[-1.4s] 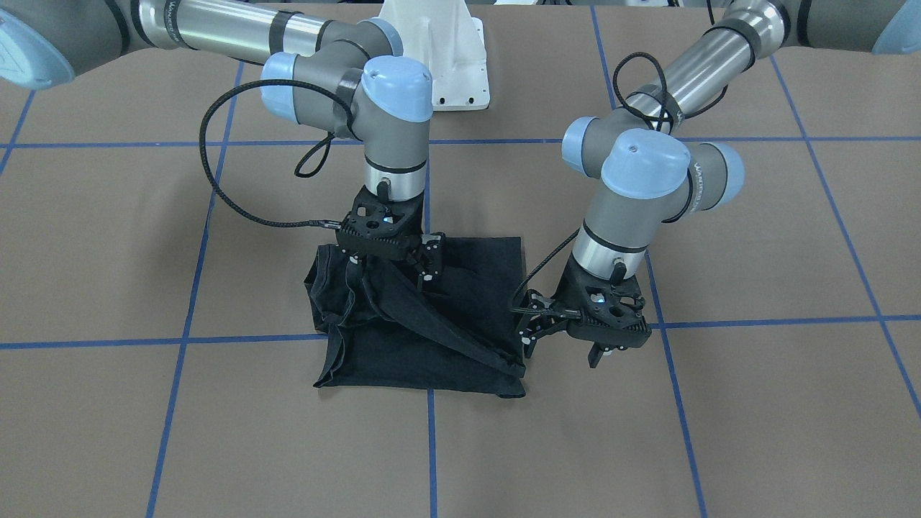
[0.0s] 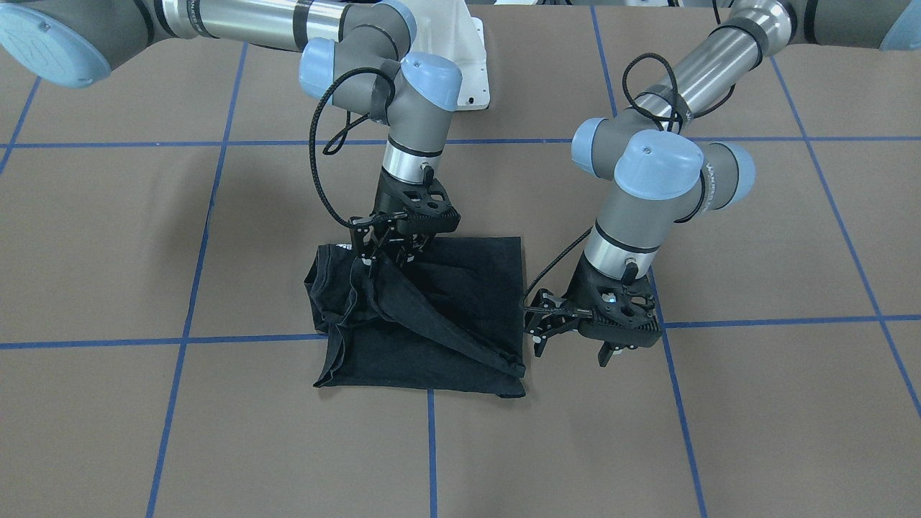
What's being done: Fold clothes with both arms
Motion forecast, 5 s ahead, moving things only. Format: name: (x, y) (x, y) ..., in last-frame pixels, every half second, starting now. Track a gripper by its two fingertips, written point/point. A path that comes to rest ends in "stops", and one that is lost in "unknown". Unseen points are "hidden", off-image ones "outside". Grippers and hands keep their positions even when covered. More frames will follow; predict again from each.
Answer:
robot's left gripper: (598, 362)/(540, 352) (598, 362)/(540, 352) (598, 361)/(539, 352) (604, 355)/(546, 345) (611, 344)/(552, 333) (707, 324)/(643, 309) (866, 290)/(804, 284) outside outside outside outside
robot's right gripper: (401, 271)/(366, 275) (363, 303)/(362, 303) (336, 367)/(335, 367) (386, 384)/(353, 387) (377, 387)/(311, 392) (250, 362)/(177, 369) (44, 326)/outside outside outside outside outside

